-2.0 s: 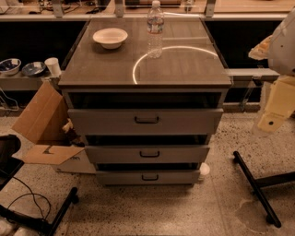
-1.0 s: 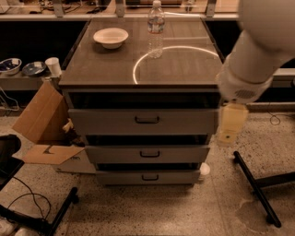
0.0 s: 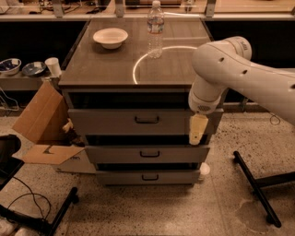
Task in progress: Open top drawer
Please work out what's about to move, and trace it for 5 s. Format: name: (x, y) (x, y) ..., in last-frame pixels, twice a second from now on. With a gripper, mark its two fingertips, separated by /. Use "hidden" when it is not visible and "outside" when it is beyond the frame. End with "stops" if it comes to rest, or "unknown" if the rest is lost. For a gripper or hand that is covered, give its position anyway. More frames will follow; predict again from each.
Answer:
grey top drawer: (146, 106) (146, 106) (146, 106) (145, 110) (145, 115) (145, 117) (145, 117) (145, 116) (146, 117) (146, 119) (145, 124)
robot gripper with yellow fingers: (194, 144)/(193, 102) (186, 147)/(186, 108) (177, 149)/(179, 113) (179, 145)/(180, 120) (180, 140)/(180, 127) (181, 137)/(181, 131) (180, 136)/(180, 130) (178, 141)/(179, 123) (179, 149)/(180, 112) (182, 157)/(182, 124) (184, 160)/(185, 140)

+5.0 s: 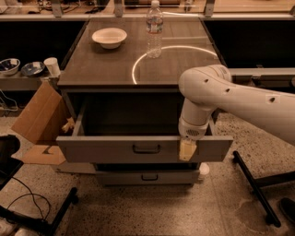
grey top drawer: (145, 124) (145, 130) (145, 134) (146, 136) (146, 137) (145, 140) (145, 144) (145, 146) stops
robot gripper with yellow fingers: (184, 160)/(185, 140) (185, 157)/(185, 151) (187, 163)/(187, 157) (190, 167)/(190, 162) (191, 171)/(191, 165) (191, 175)/(191, 169) (188, 183)/(189, 177) (189, 185)/(190, 179) (189, 188)/(190, 182) (189, 188)/(190, 181) (187, 190)/(189, 178)

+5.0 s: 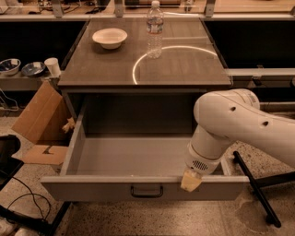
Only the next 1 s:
robot gripper with yellow fingers: (187, 190)/(189, 178) (186, 199)/(190, 153) (195, 189)/(200, 128)

